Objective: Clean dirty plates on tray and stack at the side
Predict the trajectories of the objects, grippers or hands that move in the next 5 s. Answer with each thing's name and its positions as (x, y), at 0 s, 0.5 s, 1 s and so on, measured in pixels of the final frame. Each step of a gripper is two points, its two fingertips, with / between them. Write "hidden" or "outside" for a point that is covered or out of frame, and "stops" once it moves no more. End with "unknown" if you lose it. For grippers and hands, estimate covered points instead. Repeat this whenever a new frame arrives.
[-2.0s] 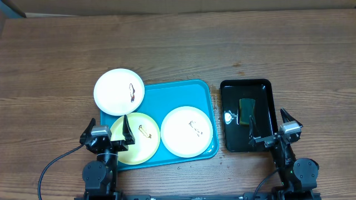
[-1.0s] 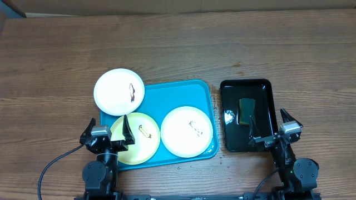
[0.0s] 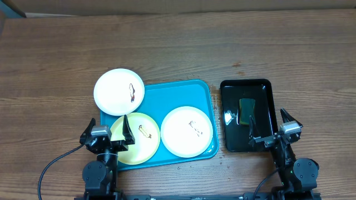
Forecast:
robot's right gripper: (251, 118)/(281, 110) (251, 118)/(281, 110) (251, 118)/(281, 110) (251, 118)/(281, 110) (251, 118)/(281, 110) (251, 118)/(281, 110) (249, 118)/(279, 109) (261, 114)/(292, 106) (252, 88)/(282, 89) (244, 105)/(261, 108) (240, 115)/(257, 119)

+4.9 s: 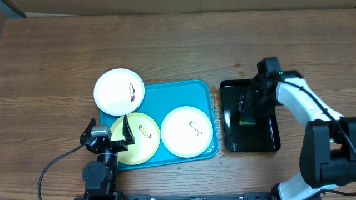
green and yellow sponge: (247, 112) (249, 117) stops
robot's left gripper: (95, 119)/(125, 116) (95, 119)/(125, 116) (95, 119)/(125, 116) (95, 119)/(125, 116) (93, 117)/(123, 114) (94, 112)/(127, 114) (128, 140)/(153, 145) (130, 146)/(153, 139) (160, 130)/(163, 130) (161, 122)/(171, 122) (157, 118)/(166, 119)
robot's right gripper: (240, 110)/(258, 113) (244, 120)/(256, 124) (244, 111)/(258, 114) (246, 118)/(261, 121) (246, 118)/(262, 121) (248, 110)/(264, 113) (247, 111)/(266, 115) stops

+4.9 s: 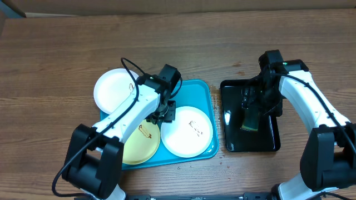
white plate: (187, 132) (187, 132) (190, 120) (186, 117) (185, 117) stops
robot's left gripper: (157, 120)/(166, 120) (159, 123)/(166, 124) (166, 115)/(166, 115) (148, 107)/(164, 111) (157, 115)/(173, 117) (164, 128)/(169, 127) (162, 129)/(168, 127) (160, 131)/(166, 129) (160, 126)/(163, 125) (157, 121)/(157, 121) (158, 107)/(161, 107)

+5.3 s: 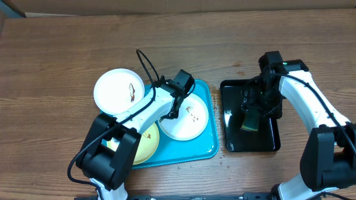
robot's left gripper: (153, 111)/(162, 112) (153, 114)/(161, 113) (159, 113)/(162, 113) (160, 113)/(162, 113) (159, 114)/(162, 114) (159, 113)/(162, 112) (158, 114)/(163, 113) (160, 112)/(162, 112) stops
robot's right gripper: (244, 113)/(265, 117) (242, 117)/(262, 120) (244, 124)/(259, 127) (242, 126)/(257, 129) (240, 113)/(260, 116) (250, 118)/(253, 119) (249, 118)/(253, 119) (251, 119)/(251, 119) (251, 119)/(251, 119) (252, 123)/(253, 123) (256, 114)/(257, 114)

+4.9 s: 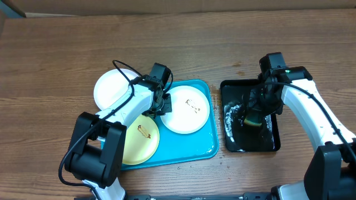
green and yellow sponge: (254, 116) (254, 119) (253, 117) (222, 99) (205, 107) (204, 109) (202, 111) (212, 107) (222, 103) (232, 99) (208, 104)
robot's right gripper: (256, 111)/(256, 111) (256, 114)/(256, 114) (253, 113)/(253, 113) (220, 97)/(221, 97) (206, 104)/(206, 104) (203, 107)/(203, 106) (200, 108)/(200, 108) (191, 113)/(191, 113) (195, 105)/(195, 105) (232, 98)/(232, 98) (204, 100)/(204, 100)

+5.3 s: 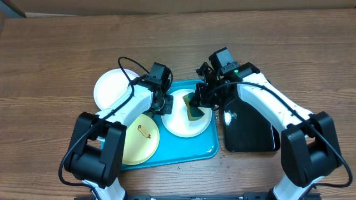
white plate: (187, 113) (187, 113) (187, 113) (187, 113) (187, 113) (187, 113) (187, 113) (187, 114) (186, 115) (180, 104) (173, 94)
green and yellow sponge: (194, 107) (191, 111) (188, 114) (185, 115) (180, 119) (180, 119) (182, 117) (195, 108) (207, 99) (227, 106) (246, 114)
robot's left gripper: (163, 110)/(163, 110) (163, 111)/(163, 111) (163, 111)/(164, 111) (163, 111)/(164, 111) (163, 111)/(163, 111) (163, 111)/(163, 111) (163, 112)/(163, 112) (163, 112)/(163, 112) (162, 114)/(162, 114) (154, 100)/(154, 100) (149, 97)/(149, 97)
robot's right gripper: (193, 105)/(193, 105) (188, 108)/(188, 108) (187, 113)/(187, 113) (184, 114)/(184, 114) (178, 117)/(178, 117) (178, 115)/(178, 115) (185, 117)/(185, 117) (190, 103)/(190, 103) (209, 98)/(209, 98) (251, 103)/(251, 103) (247, 111)/(259, 113)

